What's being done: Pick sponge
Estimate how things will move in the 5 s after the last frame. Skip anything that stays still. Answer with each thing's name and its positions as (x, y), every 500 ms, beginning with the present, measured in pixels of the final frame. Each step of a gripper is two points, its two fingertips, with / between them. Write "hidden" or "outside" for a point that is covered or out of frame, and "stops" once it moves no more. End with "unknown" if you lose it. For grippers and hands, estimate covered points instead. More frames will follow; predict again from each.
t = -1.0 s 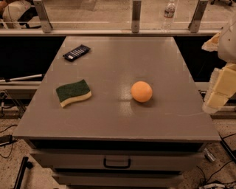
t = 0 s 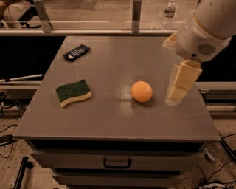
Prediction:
green and yellow sponge: (73, 93) (73, 93) (73, 93) (73, 93) (73, 93) (73, 93) (73, 93) (74, 94) (75, 98) (86, 86) (94, 78)
robot gripper: (171, 103)/(169, 94) (140, 103)/(138, 94) (123, 103)/(120, 94) (110, 104)/(107, 96) (100, 108)/(97, 98) (92, 111)/(88, 99) (86, 113)/(81, 100) (81, 111)/(76, 95) (78, 106)/(73, 92) (89, 93)/(83, 81) (97, 85)/(91, 73)

